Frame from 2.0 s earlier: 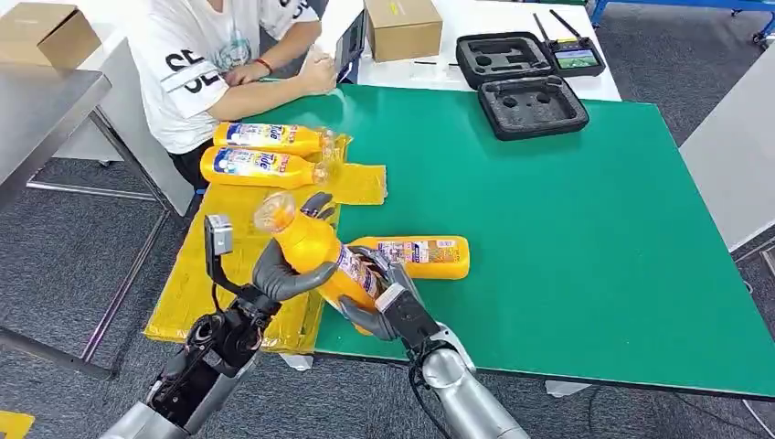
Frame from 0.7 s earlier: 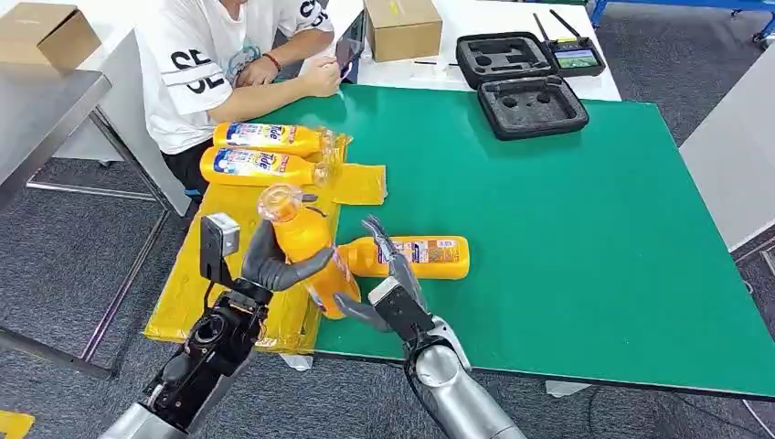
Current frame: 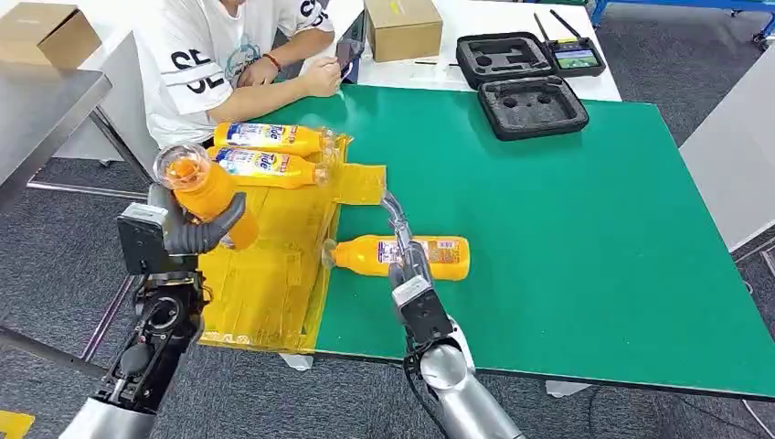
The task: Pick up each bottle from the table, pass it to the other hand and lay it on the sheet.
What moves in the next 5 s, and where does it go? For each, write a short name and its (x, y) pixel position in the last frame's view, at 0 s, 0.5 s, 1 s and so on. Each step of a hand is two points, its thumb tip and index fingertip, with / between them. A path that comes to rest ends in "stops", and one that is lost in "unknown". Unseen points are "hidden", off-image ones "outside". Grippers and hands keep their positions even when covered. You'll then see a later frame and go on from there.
orange detergent bottle: (209, 199) (194, 215) (201, 234) (204, 242) (207, 250) (211, 258) (230, 256) (240, 251) (241, 252) (242, 255) (248, 262)
left robot hand: (241, 198)/(208, 155) (225, 226)/(225, 170) (237, 246)/(251, 201) (241, 255)/(257, 214) (245, 264)/(263, 226) (248, 273)/(269, 239) (269, 276)/(288, 238) (280, 276)/(298, 233) (277, 278)/(294, 232) (303, 281)/(320, 234) (265, 177)/(251, 132)
right robot hand: (395, 268)/(386, 194) (406, 276)/(397, 195) (389, 275)/(419, 165) (367, 276)/(402, 165) (344, 277)/(386, 164) (322, 278)/(369, 164) (317, 278)/(359, 169) (310, 280)/(348, 173) (308, 280)/(345, 173) (306, 284)/(344, 179) (304, 291)/(339, 187)
human hand on the left: (333, 59)/(341, 69) (333, 59)/(341, 69) (322, 50)/(331, 57) (309, 41)/(319, 45) (295, 33)/(306, 34) (282, 24)/(294, 22) (288, 28)/(300, 26) (295, 34)/(307, 34) (303, 36)/(314, 41) (304, 36)/(315, 41) (265, 90)/(276, 105)

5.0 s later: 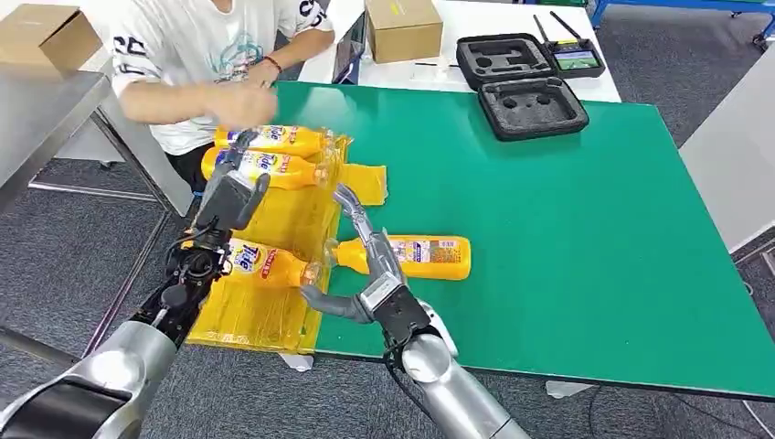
orange detergent bottle: (248, 262) (234, 233) (235, 210) (239, 202) stops
orange detergent bottle: (401, 256) (401, 256) (401, 256) (400, 255) (400, 252) (398, 252) (397, 252) (360, 243) (355, 207) (343, 220) (335, 228)
left robot hand: (265, 177)/(251, 132) (237, 196)/(183, 149) (214, 209)/(151, 166) (201, 215)/(151, 176) (190, 221)/(157, 181) (193, 221)/(163, 182) (196, 221)/(168, 183) (196, 230)/(180, 197) (207, 252)/(216, 221) (245, 259)/(274, 227) (305, 267)/(293, 226)
right robot hand: (304, 291)/(339, 187) (357, 268)/(369, 195) (395, 260)/(404, 204) (416, 272)/(426, 215) (434, 289)/(438, 227) (430, 286)/(434, 231) (427, 283)/(430, 236) (399, 282)/(401, 233) (387, 266)/(400, 211) (372, 284)/(388, 227) (361, 296)/(378, 240)
human hand on the left: (265, 90)/(276, 105) (221, 164)/(219, 181) (209, 185)/(203, 204) (236, 123)/(238, 139) (277, 29)/(288, 40) (276, 34)/(287, 43) stops

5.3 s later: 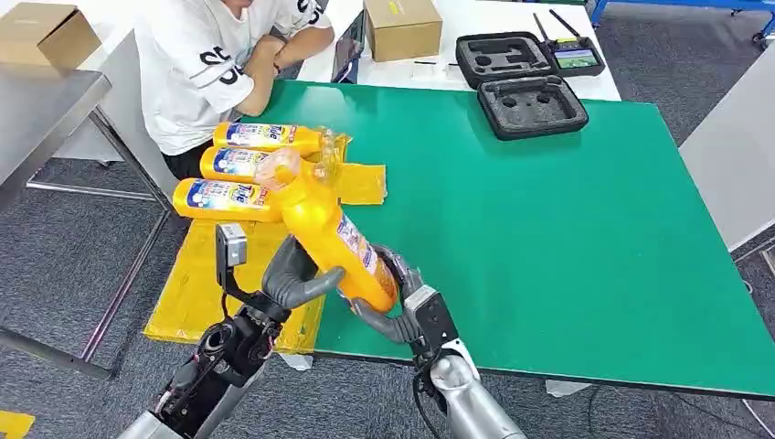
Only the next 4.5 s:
orange detergent bottle: (331, 233) (330, 239) (329, 245) (318, 240) (271, 206) (258, 210) (253, 253) (267, 267) (273, 269) (273, 269)
left robot hand: (341, 272)/(305, 226) (347, 270)/(329, 225) (351, 270)/(343, 226) (342, 262)/(315, 223) (301, 226)/(264, 188) (273, 236)/(247, 184) (258, 271)/(269, 228) (274, 286)/(290, 245) (279, 290)/(298, 249) (289, 294)/(304, 241)
right robot hand: (355, 303)/(372, 247) (347, 309)/(367, 251) (340, 314)/(363, 256) (339, 314)/(365, 252) (358, 294)/(386, 219) (417, 281)/(439, 191) (405, 272)/(472, 169) (378, 264)/(455, 167) (365, 262)/(433, 169) (361, 264)/(425, 175)

